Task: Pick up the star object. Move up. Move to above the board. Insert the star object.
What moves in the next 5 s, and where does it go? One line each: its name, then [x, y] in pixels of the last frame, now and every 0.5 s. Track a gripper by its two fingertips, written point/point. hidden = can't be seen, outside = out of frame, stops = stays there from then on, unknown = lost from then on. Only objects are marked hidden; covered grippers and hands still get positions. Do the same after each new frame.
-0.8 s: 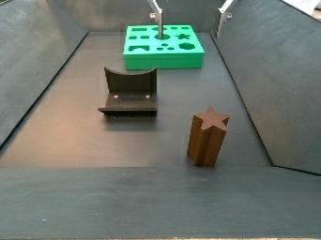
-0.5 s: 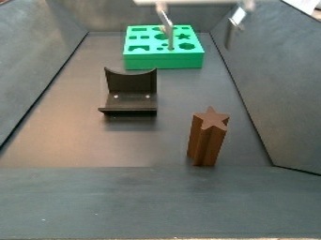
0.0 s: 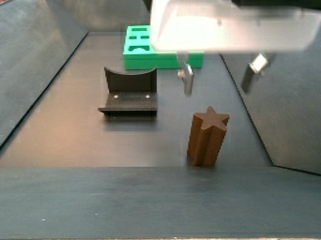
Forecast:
brown star peg: [208, 137] [208, 137] [206, 136] [206, 136] [208, 135] [212, 122] [216, 95] [224, 56] [223, 18] [208, 2] hidden
gripper: [191, 93]/[241, 91] [194, 112]/[246, 110] [186, 134]/[236, 130] [198, 128]/[220, 127] [201, 127]/[223, 126] [203, 116]/[226, 115] [207, 89]/[232, 89] [217, 43]/[244, 45] outside/[249, 2] outside outside

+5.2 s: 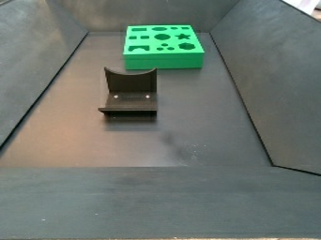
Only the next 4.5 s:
brown star peg: hidden hidden hidden [187, 0] [187, 1] [187, 3] [185, 10] [183, 19] [186, 19] [186, 19]
gripper: outside outside outside outside outside outside [180, 1]/[191, 3] [179, 11]/[189, 13] [183, 11]/[192, 13] [183, 10]/[191, 13]

